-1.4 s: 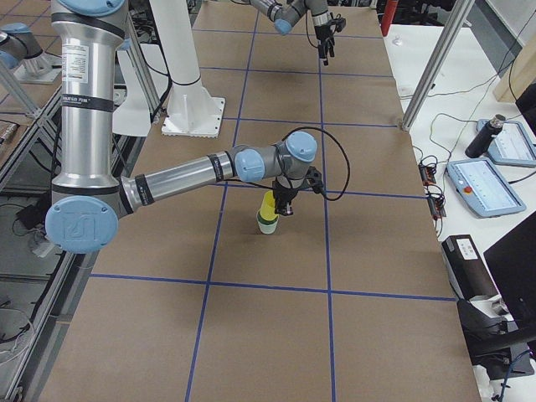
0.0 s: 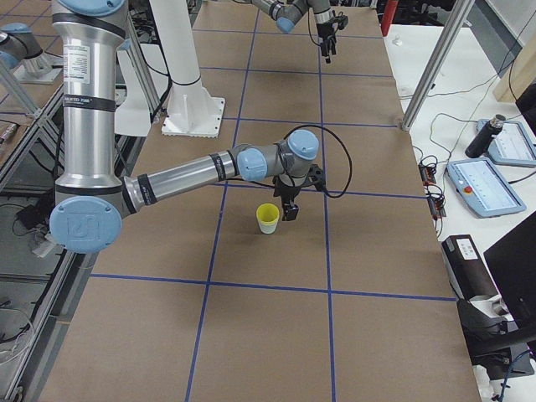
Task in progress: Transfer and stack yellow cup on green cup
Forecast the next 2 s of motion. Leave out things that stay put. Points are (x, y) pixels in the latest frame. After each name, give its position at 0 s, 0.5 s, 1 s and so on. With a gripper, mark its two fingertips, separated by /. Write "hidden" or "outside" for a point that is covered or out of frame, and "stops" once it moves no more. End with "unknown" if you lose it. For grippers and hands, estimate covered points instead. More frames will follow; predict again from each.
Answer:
robot's left gripper: (334, 56)/(328, 64) (346, 31)/(340, 41) (343, 1)/(339, 10) outside/(317, 6) outside
robot's right gripper: (277, 198)/(284, 219) (285, 200)/(292, 222) (293, 205)/(299, 229) (296, 215)/(300, 242) (295, 226)/(295, 255)

